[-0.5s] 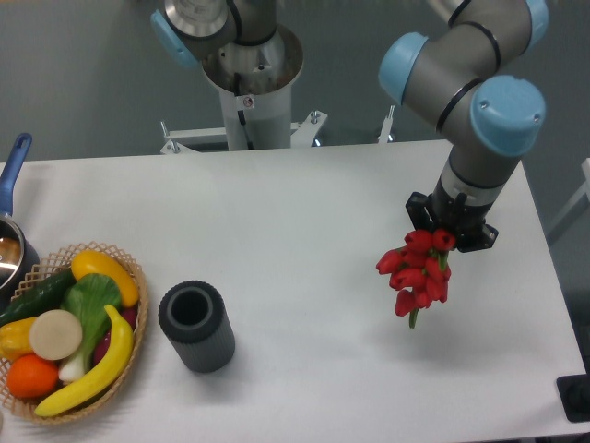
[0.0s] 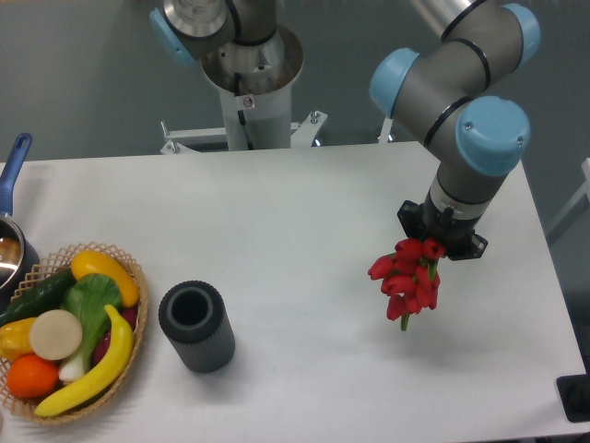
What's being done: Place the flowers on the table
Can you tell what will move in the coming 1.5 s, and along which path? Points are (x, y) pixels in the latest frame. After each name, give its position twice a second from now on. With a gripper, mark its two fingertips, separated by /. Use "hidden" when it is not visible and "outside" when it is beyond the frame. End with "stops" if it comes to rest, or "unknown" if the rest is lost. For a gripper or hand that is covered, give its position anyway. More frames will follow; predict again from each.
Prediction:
red tulip bouquet: (409, 279) (395, 289) (380, 295) (335, 270)
black robot gripper: (428, 254)/(439, 258) (415, 263)/(426, 269) (402, 269)/(413, 274) (379, 261)/(422, 288)

